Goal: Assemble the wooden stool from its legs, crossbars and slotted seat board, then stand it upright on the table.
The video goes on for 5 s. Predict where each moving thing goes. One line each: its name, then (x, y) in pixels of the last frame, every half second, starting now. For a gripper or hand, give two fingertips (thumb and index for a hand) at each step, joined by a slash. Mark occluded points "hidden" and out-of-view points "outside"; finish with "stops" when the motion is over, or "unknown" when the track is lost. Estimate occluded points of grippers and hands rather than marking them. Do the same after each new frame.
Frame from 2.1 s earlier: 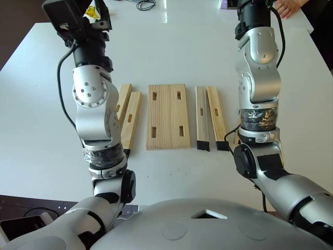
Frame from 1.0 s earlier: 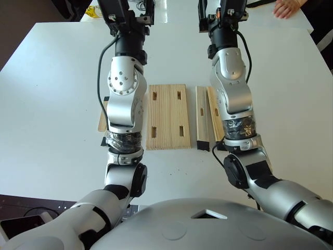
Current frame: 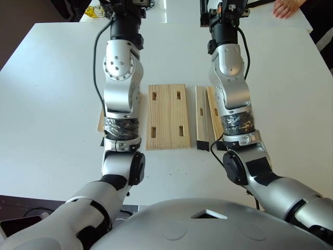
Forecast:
short wooden crossbar: (105, 114) hidden hidden (105, 114) (105, 114) (105, 114) (109, 101) (117, 33) (141, 13) (168, 30) (179, 40)
left gripper: outside outside outside (87, 113)/(111, 113) (90, 113)/(113, 114) (94, 117)/(113, 118) (103, 102)/(113, 103) (110, 30)/(122, 30) (135, 7)/(145, 10) (162, 30)/(170, 39) (171, 45)/(178, 57)
right gripper: outside outside outside outside outside outside outside outside (202, 5)/(206, 0) (192, 16)/(189, 3) (184, 26)/(178, 10)
human hand: (275, 4)/(273, 13) (293, 1)/(293, 6) outside outside outside outside outside outside outside outside outside

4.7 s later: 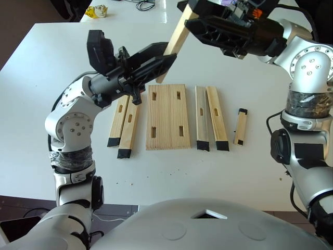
short wooden crossbar: (177, 38) (180, 42) (182, 46) (192, 43) (210, 53) (223, 97) (222, 99) (221, 101) stops
left gripper: (170, 43)/(177, 55) (171, 46)/(178, 59) (173, 49)/(179, 63) (171, 67)/(176, 83) (158, 80)/(166, 89) (139, 48)/(155, 40) (141, 47)/(157, 39) (143, 46)/(159, 37) (144, 45)/(160, 37) stops
right gripper: (185, 23)/(177, 5) (183, 27)/(178, 13) (181, 32)/(178, 21) (189, 30)/(188, 22) (206, 46)/(207, 37) (217, 101)/(216, 91) (217, 103)/(215, 93) (216, 104)/(215, 94) stops

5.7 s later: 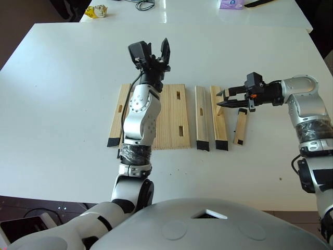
left gripper: (150, 43)/(166, 37) (147, 44)/(162, 39) (143, 44)/(158, 39) (144, 46)/(159, 41) (145, 49)/(160, 43) (142, 46)/(156, 41) (126, 38)/(140, 29) (125, 35)/(138, 25) (125, 35)/(139, 25) (120, 30)/(134, 19) (120, 26)/(134, 15)
right gripper: (216, 104)/(216, 95) (214, 107)/(215, 92) (224, 87)/(225, 66) (211, 89)/(213, 69) (197, 92)/(202, 72) (208, 108)/(205, 81) (205, 139)/(206, 118) (211, 151)/(211, 132) (219, 148)/(219, 129) (219, 123)/(226, 109) (210, 122)/(222, 116)

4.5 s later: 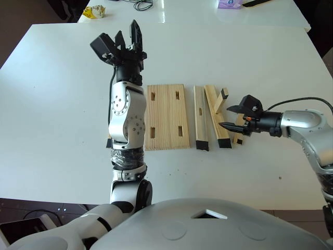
short wooden crossbar: (221, 101) (221, 101) (221, 101) (222, 101) (223, 100) (226, 69) (231, 31) (234, 4) (232, 21) (232, 35) (231, 49)
slotted wooden leg: (217, 117) (217, 117) (217, 117) (216, 116) (216, 114) (211, 86) (206, 50) (198, 25) (177, 40) (172, 57) (177, 72)
short wooden crossbar: (240, 127) (240, 127) (240, 127) (241, 126) (244, 122) stops
left gripper: (120, 30)/(134, 19) (120, 26)/(134, 15) (124, 28)/(139, 17) (126, 26)/(140, 15) (126, 26)/(140, 15) (136, 26)/(148, 18) (149, 26)/(156, 21) (161, 27)/(165, 26) (171, 30)/(175, 34) (181, 41)/(183, 50) (183, 54)/(185, 62)
right gripper: (219, 123)/(226, 109) (210, 122)/(222, 116) (214, 125)/(228, 118) (217, 132)/(231, 125) (219, 129)/(231, 123) (215, 103)/(226, 99) (208, 72)/(219, 69) (204, 53)/(213, 49) (206, 84)/(210, 71) (210, 102)/(212, 84) (210, 113)/(211, 93)

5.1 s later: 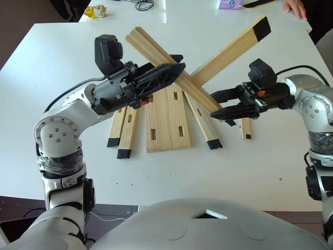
short wooden crossbar: (231, 52) (219, 53) (181, 82) (166, 99) (168, 109) (168, 107) (170, 105) (174, 108) (176, 108) (175, 109) (179, 110)
slotted wooden leg: (177, 75) (174, 72) (143, 88) (129, 98) (130, 106) (131, 105) (133, 104) (137, 106) (139, 107) (139, 110) (145, 113)
slotted wooden seat board: (166, 118) (166, 118) (166, 118) (166, 118) (166, 118) (168, 116) (170, 114) (172, 114) (173, 114) (171, 114) (174, 112)
left gripper: (183, 56)/(185, 65) (175, 53)/(179, 59) (148, 73)/(153, 86) (138, 86)/(142, 102) (141, 95)/(143, 112) (141, 94)/(143, 111) (143, 93)/(145, 110) (146, 96)/(149, 112) (148, 97)/(152, 114) (147, 100)/(151, 117) (153, 104)/(157, 121)
right gripper: (210, 115)/(210, 95) (211, 119)/(204, 95) (217, 89)/(223, 70) (233, 61)/(249, 48) (240, 53)/(258, 43) (235, 56)/(251, 46) (230, 60)/(245, 50) (228, 63)/(243, 52) (225, 64)/(240, 52) (222, 67)/(235, 55) (221, 70)/(235, 58)

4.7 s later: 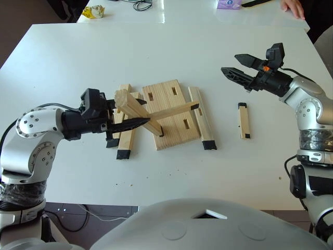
short wooden crossbar: (174, 111) (183, 109) (185, 113) (186, 116) (183, 118) (179, 117) stops
slotted wooden leg: (139, 113) (149, 114) (149, 116) (150, 119) (146, 119) (143, 116) stops
pale slotted wooden leg: (202, 118) (209, 116) stops
slotted wooden seat board: (170, 115) (177, 111) (179, 112) (181, 113) (178, 114) (174, 113) stops
left gripper: (147, 103)/(150, 119) (157, 105)/(161, 121) (157, 108)/(161, 124) (158, 111)/(161, 127) (155, 111)/(157, 128) (148, 109)/(151, 126) (139, 112)/(146, 131) (126, 119)/(137, 133) (111, 115)/(128, 121) (105, 113)/(125, 116) (109, 117)/(126, 118)
right gripper: (221, 68)/(235, 56) (221, 71)/(235, 59) (221, 75)/(235, 65) (221, 79)/(236, 71) (221, 82)/(237, 75) (221, 82)/(236, 75) (222, 82)/(237, 75) (222, 78)/(238, 72) (219, 67)/(237, 63) (218, 67)/(235, 66) (217, 73)/(234, 73)

